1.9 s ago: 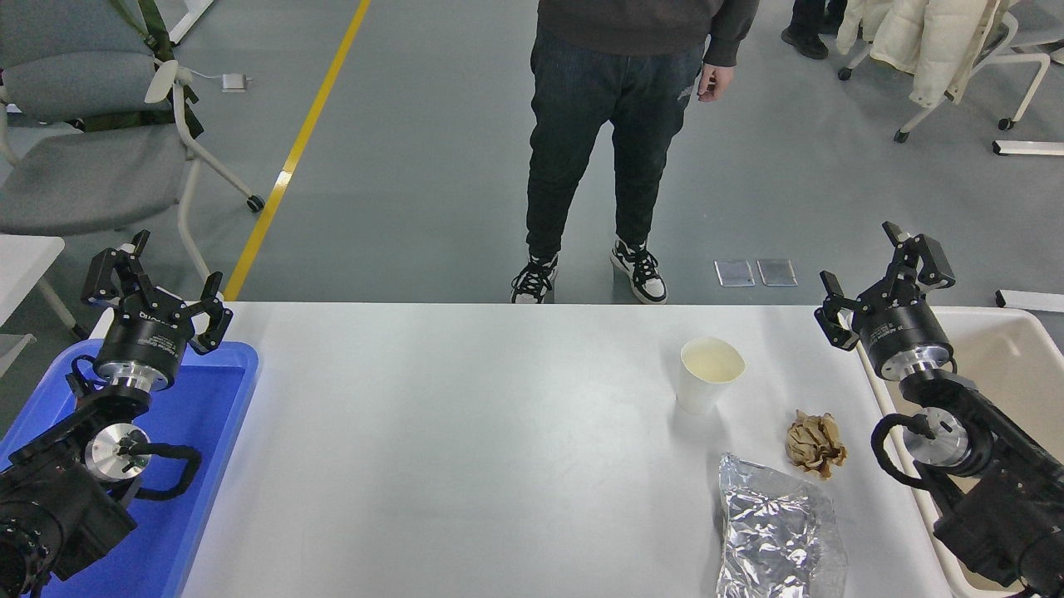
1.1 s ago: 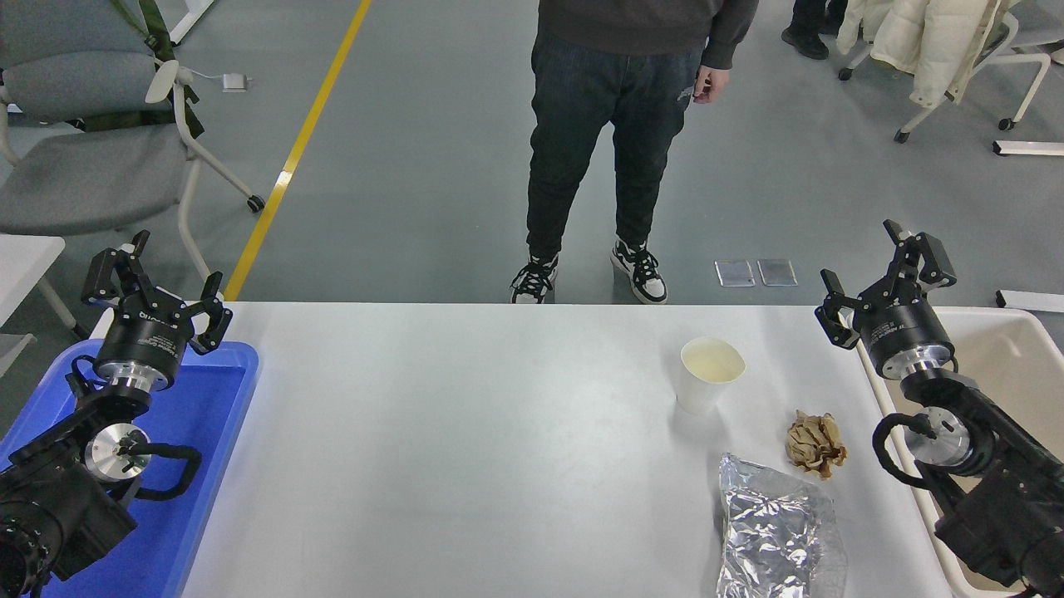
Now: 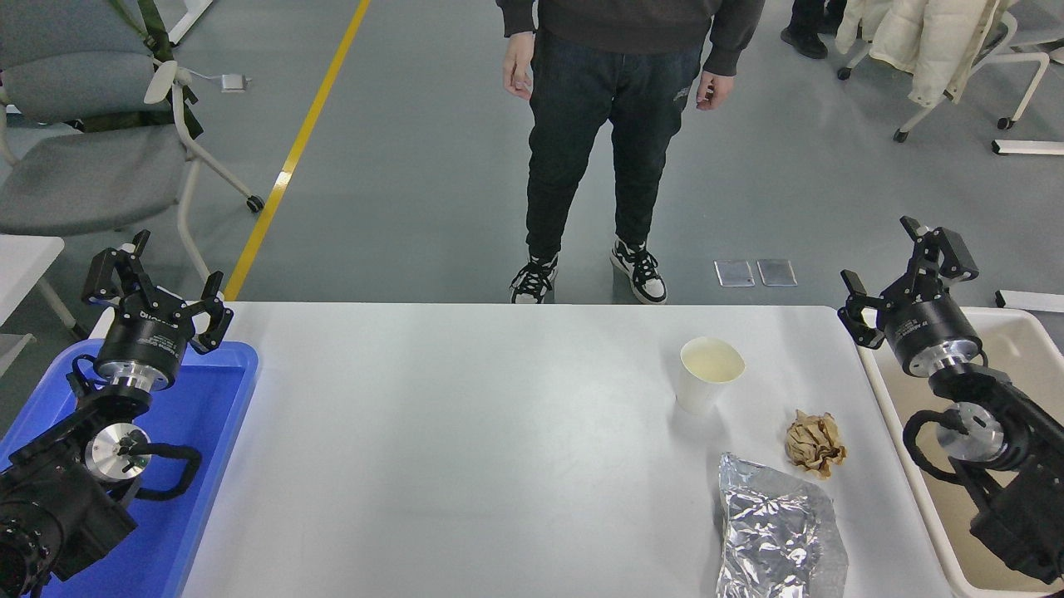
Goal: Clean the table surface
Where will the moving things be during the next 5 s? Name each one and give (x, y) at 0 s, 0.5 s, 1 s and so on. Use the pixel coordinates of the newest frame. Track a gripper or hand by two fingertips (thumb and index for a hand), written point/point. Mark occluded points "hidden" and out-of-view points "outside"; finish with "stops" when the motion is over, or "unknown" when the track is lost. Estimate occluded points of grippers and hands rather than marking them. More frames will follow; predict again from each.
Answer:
white paper cup: (707, 374) (707, 374) (707, 374) (707, 374) (707, 374) (707, 374) (697, 364) (693, 345) (739, 290) (816, 228) (920, 213)
robot's right gripper: (903, 219)/(849, 269) (844, 210)/(815, 275) (723, 292)/(752, 345) (697, 345)/(751, 370) (684, 347)/(741, 362) (691, 353)/(729, 360) (708, 359)/(708, 359) (709, 347)/(709, 347) (761, 292)/(761, 292) (835, 226)/(835, 226) (942, 213)/(942, 213)

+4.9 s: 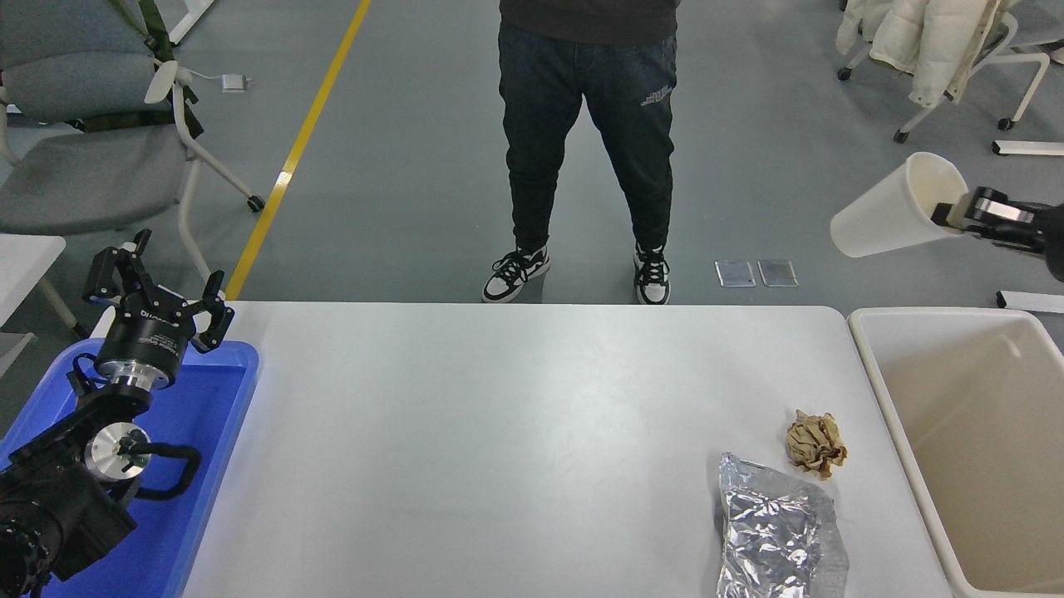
white paper cup: (901, 206) (1021, 249) (1049, 335) (1051, 397) (1025, 421) (1015, 423) hidden hidden hidden hidden hidden
left hand: outside (590, 20)/(587, 37) (635, 5)/(645, 14) (660, 0)/(678, 3) (645, 0)/(663, 1) outside outside (532, 0)/(545, 8) (648, 0)/(658, 15) (685, 0)/(701, 5) (669, 0)/(672, 14)
right hand: outside outside (622, 0)/(612, 8) (624, 0)/(611, 5) (621, 0)/(606, 2) outside outside outside (677, 2)/(668, 25) (744, 36)/(747, 43) (722, 69)/(725, 76)
robot's right gripper: (924, 210)/(924, 210) (1062, 255)/(1062, 255) outside outside (1051, 438)/(1051, 438) (1040, 436)/(1040, 436) (1046, 410)/outside outside outside (1047, 266)/(979, 314) (934, 243)/(865, 283)

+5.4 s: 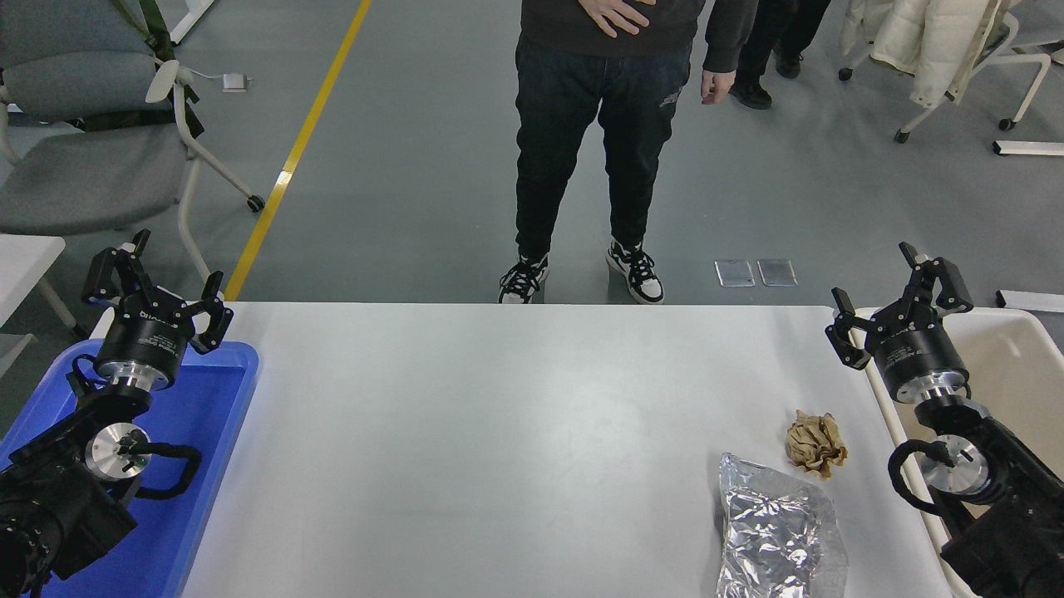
right hand: (703, 96)/(707, 103) (687, 98)/(692, 105) stops
robot's right gripper: (906, 242)/(843, 283) (901, 246)/(846, 291) (865, 225)/(837, 287) (805, 242)/(806, 306) (757, 326)/(806, 358) (770, 388)/(831, 391) (782, 412)/(845, 411) (781, 440)/(843, 435) (800, 497)/(863, 493) (782, 520)/(841, 517) (807, 518)/(807, 518)

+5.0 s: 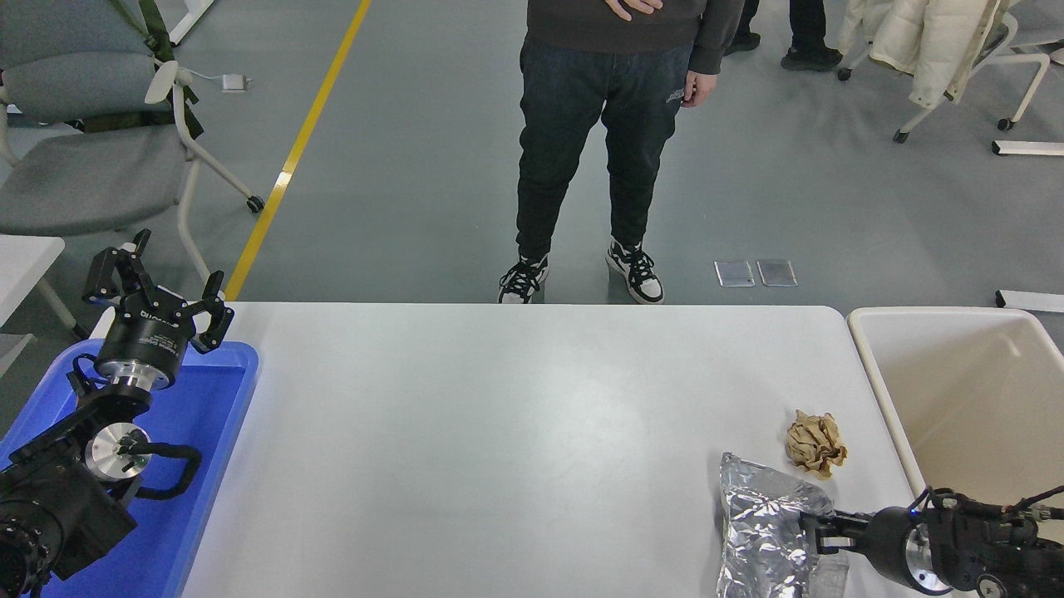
silver foil bag: (780, 535) (786, 530) (802, 493) (843, 432) (871, 383) (941, 330) (1006, 303) (1041, 311) (1043, 344) (1026, 381) (1002, 413)
left hand: (665, 0)/(662, 7) (688, 0)/(686, 3) (713, 0)/(713, 8) (713, 7)/(712, 21) (712, 6)/(716, 33) (763, 8)/(767, 44) (815, 15)/(816, 52) (824, 20)/(823, 57) (795, 22)/(794, 61) stops
right hand: (687, 101)/(690, 106) (701, 91)/(706, 96) (722, 88)/(727, 94) (728, 105)/(733, 111) (746, 128)/(751, 136) (787, 143)/(792, 151) (828, 149)/(833, 157) (834, 154)/(840, 160) (807, 159)/(814, 165) stops
robot's right gripper: (807, 518)/(807, 518) (807, 508)/(807, 508) (819, 466)/(819, 466) (864, 376)/(864, 376) (890, 337)/(890, 337) (970, 296)/(970, 296) outside outside outside outside outside

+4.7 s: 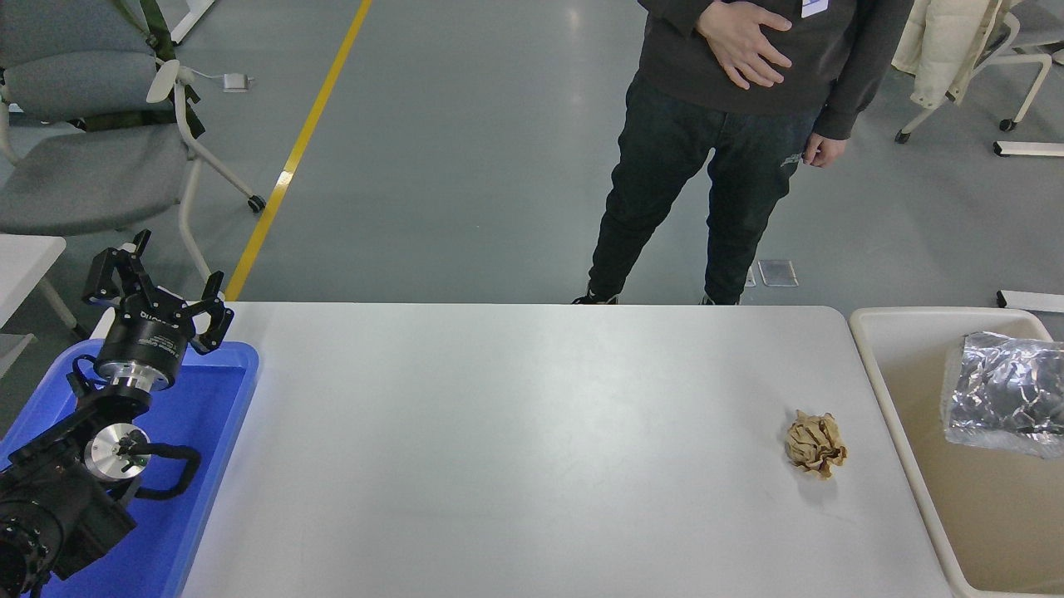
silver foil bag: (1014, 394) (994, 427) hidden hidden hidden hidden hidden hidden hidden hidden hidden
left hand: (791, 25)/(791, 65) (788, 28)/(788, 66) (800, 26)/(799, 64) (811, 22)/(810, 50) (812, 14)/(814, 31) (785, 7)/(787, 42) (769, 20)/(769, 66) (786, 20)/(787, 59) (806, 17)/(807, 55) (804, 19)/(804, 57) (798, 19)/(799, 57)
right hand: (806, 161)/(811, 166) (803, 168)/(810, 173) (811, 161)/(818, 166) (813, 161)/(820, 166) (808, 164)/(815, 169) (801, 168)/(808, 173) (791, 177)/(798, 183) (798, 169)/(805, 175) (816, 158)/(823, 163) stops
robot's right gripper: outside (1061, 414)/outside outside outside (1025, 206)/(962, 261) (892, 214)/(832, 262) (866, 234)/(814, 281) (828, 239)/(798, 299) (803, 279)/(826, 336) (816, 321)/(875, 339) (779, 403)/(834, 396)

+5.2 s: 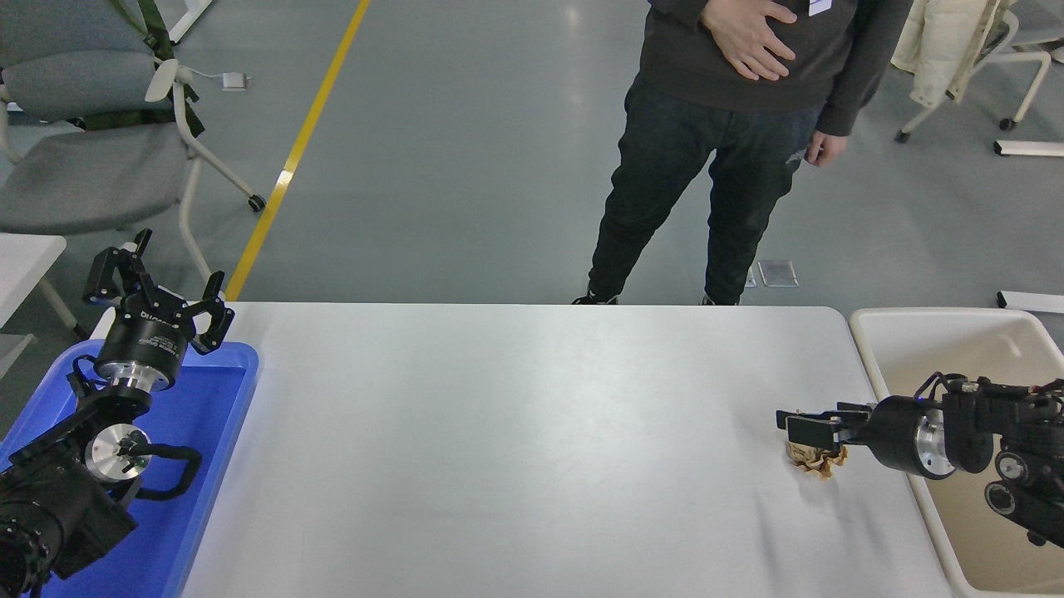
crumpled brown paper ball: (815, 444) (815, 444) (815, 444) (815, 444) (815, 442) (816, 439) (802, 443) (813, 396) (865, 301) (932, 234) (1014, 200)
robot's right gripper: (770, 422)/(825, 414) (765, 418)/(819, 411) (764, 419)/(819, 414) (768, 422)/(823, 419) (780, 428)/(835, 426) (790, 429)/(830, 430) (793, 437)/(793, 437) (797, 379)/(797, 379) (854, 289)/(854, 289) (923, 219)/(923, 219) (1019, 184)/(1019, 184)

